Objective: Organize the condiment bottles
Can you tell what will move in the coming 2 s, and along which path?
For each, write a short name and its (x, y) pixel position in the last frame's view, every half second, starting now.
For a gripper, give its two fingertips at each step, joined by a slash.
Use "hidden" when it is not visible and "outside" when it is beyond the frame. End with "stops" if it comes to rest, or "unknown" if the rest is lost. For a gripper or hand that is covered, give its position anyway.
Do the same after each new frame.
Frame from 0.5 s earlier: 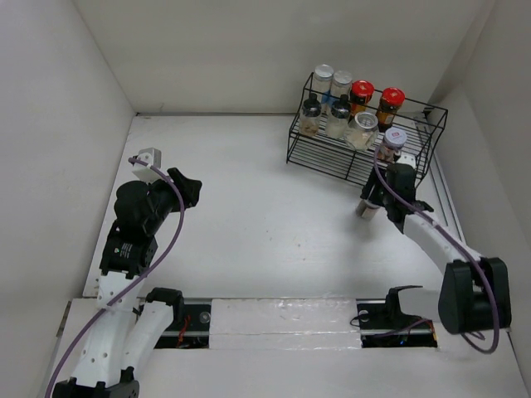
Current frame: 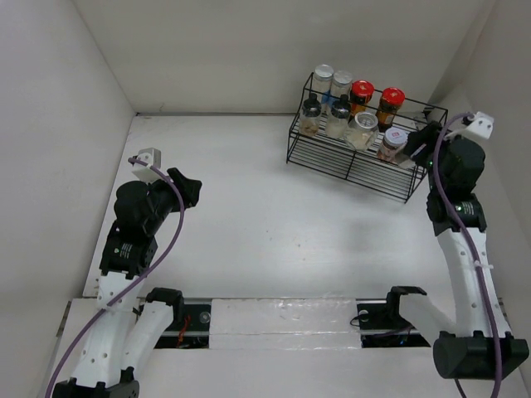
white-lidded dark spice jar: (407, 157) (417, 153) (411, 148) stops
robot's left gripper: (185, 182)/(199, 181) (184, 182)/(199, 181) (179, 183)/(205, 180) (172, 180)/(204, 178) (175, 172)/(206, 174)
robot's right gripper: (411, 133)/(431, 142) (418, 130)/(437, 139) (412, 122)/(439, 136) (377, 135)/(407, 127) (376, 192)/(405, 167)

